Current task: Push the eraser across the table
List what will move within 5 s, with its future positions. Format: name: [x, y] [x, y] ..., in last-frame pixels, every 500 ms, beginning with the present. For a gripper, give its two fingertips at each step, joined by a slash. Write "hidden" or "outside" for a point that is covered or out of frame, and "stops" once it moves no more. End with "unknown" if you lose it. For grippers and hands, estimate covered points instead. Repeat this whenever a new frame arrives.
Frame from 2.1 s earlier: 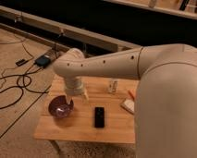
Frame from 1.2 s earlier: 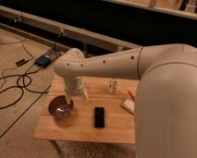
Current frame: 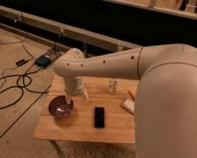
black eraser: [99, 117] [99, 117] [99, 117] [99, 117] [99, 117] [99, 117] [99, 117] [99, 117] [98, 114] [97, 108] [95, 101]
robot's right gripper: [68, 104]/[87, 102] [68, 104]/[87, 102] [71, 109]/[90, 106] [79, 121]/[99, 118] [81, 134]/[100, 130] [83, 137]/[101, 134] [83, 137]/[102, 136] [84, 136]/[101, 135] [83, 129]/[100, 128] [83, 121]/[99, 120] [81, 113]/[96, 112]

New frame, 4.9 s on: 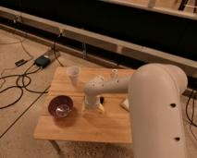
black eraser: [95, 103] [94, 94] [94, 93] [94, 93] [94, 93] [94, 93] [92, 90] [91, 87] [93, 84] stops
robot's right gripper: [82, 115]/[97, 114] [79, 104]/[94, 103] [80, 100]/[95, 98] [79, 104]/[95, 100] [79, 108]/[95, 104] [84, 107]/[98, 103] [84, 100]/[98, 97] [83, 88]/[96, 85] [86, 74]/[99, 70] [83, 77]/[98, 72] [84, 81]/[99, 77]

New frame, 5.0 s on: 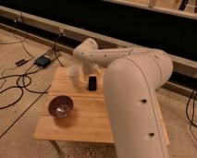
black eraser: [93, 84] [93, 84] [93, 84] [93, 84] [93, 84] [93, 83] [93, 82] [92, 79] [91, 75] [89, 72] hidden
robot's right gripper: [84, 81]/[99, 77] [84, 82]/[99, 78] [84, 88]/[98, 83] [90, 91]/[95, 89] [91, 95]/[95, 94] [92, 95]/[95, 94] [92, 94]/[95, 93] [92, 90]/[95, 89] [91, 87]/[94, 86] [89, 84]/[91, 83] [86, 79]/[89, 78]

